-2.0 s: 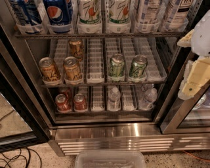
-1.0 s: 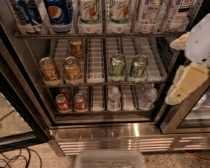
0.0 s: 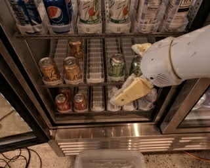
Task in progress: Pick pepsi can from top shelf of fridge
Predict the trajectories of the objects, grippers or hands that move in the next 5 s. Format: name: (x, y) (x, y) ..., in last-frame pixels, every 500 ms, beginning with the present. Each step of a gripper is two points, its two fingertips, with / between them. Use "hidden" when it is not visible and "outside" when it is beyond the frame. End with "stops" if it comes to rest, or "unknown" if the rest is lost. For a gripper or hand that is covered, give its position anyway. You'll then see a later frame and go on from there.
robot gripper: (112, 102)/(132, 47) (90, 93)/(120, 40) (75, 77)/(115, 27) (70, 69)/(110, 19) (67, 69)/(109, 18) (50, 69)/(99, 23) (33, 73)/(88, 33) (26, 70)/(82, 29) (19, 67)/(77, 25) (13, 64)/(71, 22) (9, 62)/(67, 21)

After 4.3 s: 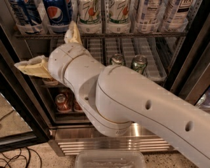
robot gripper: (15, 65)/(73, 22) (10, 63)/(68, 21) (6, 60)/(64, 21) (4, 56)/(62, 20) (7, 49)/(65, 20) (13, 39)/(65, 19) (24, 31)/(62, 18) (33, 25)/(62, 17) (37, 17)/(68, 10) (39, 11)/(71, 4) (39, 10)/(71, 3)

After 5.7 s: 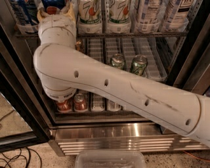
blue Pepsi can: (55, 10) (56, 10) (56, 10) hidden hidden hidden (62, 17) (87, 44) (125, 53) (115, 56) (113, 55)
robot gripper: (40, 8)/(70, 2) (42, 8)/(70, 2) (42, 9)/(71, 1) outside outside outside (44, 19)/(75, 5) (69, 46)/(98, 35) (106, 57)/(135, 44) (96, 61)/(126, 45) (94, 60)/(124, 44)

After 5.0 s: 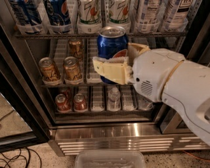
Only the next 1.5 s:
blue Pepsi can: (113, 55) (114, 48) (110, 55) (104, 64)
robot gripper: (94, 60)/(124, 44) (95, 56)/(125, 35) (90, 70)/(121, 37) (83, 85)/(115, 42)

